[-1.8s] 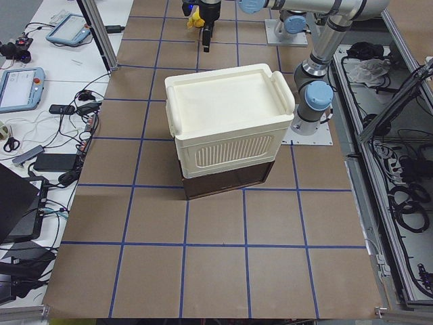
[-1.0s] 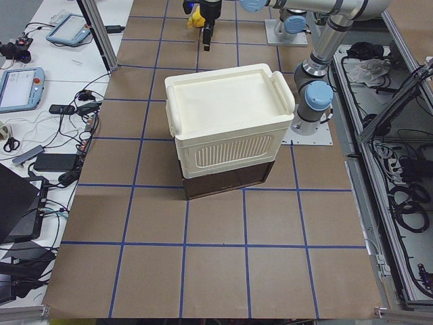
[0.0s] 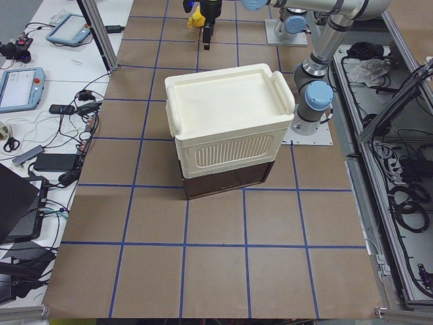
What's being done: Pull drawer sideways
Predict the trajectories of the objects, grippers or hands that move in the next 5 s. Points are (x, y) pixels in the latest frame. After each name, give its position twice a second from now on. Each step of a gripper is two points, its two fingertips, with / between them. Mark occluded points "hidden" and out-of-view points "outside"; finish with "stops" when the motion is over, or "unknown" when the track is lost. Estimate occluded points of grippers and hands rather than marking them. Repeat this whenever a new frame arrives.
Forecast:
robot's left gripper: (207, 51)/(210, 37) (207, 55)/(210, 42) (213, 66)/(212, 55) (223, 82)/(221, 76) (221, 92)/(219, 93) (209, 99)/(211, 104) (205, 105)/(209, 112) (210, 107)/(214, 115) (211, 110)/(212, 118) (210, 112)/(212, 121) (210, 116)/(212, 122)

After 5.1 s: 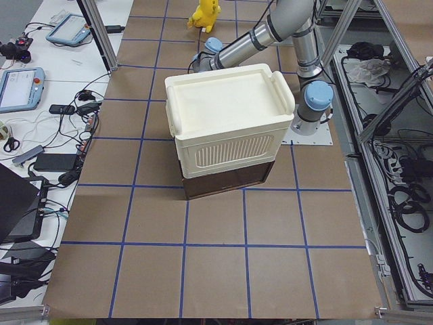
robot's left gripper: (211, 117)/(212, 122) (211, 119)/(212, 121) (211, 118)/(211, 121) (210, 117)/(211, 119) (210, 114)/(211, 116) (209, 113)/(210, 115) (208, 112)/(209, 114) (208, 109)/(209, 112) (208, 107)/(208, 109) (207, 105)/(208, 107) (207, 103)/(208, 105)

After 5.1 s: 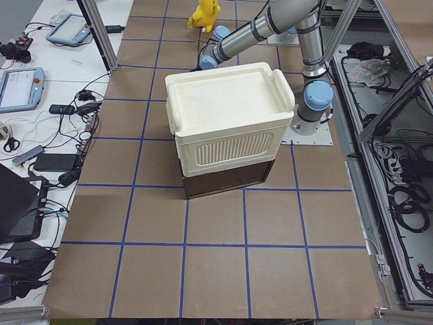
robot's left gripper: (207, 103)/(208, 105) (207, 102)/(208, 104) (206, 101)/(207, 104) (206, 100)/(207, 103) (206, 98)/(207, 101) (206, 98)/(207, 100) (206, 98)/(207, 101) (204, 87)/(208, 97) (209, 70)/(212, 78) (215, 58)/(216, 54) (221, 49)/(221, 39)

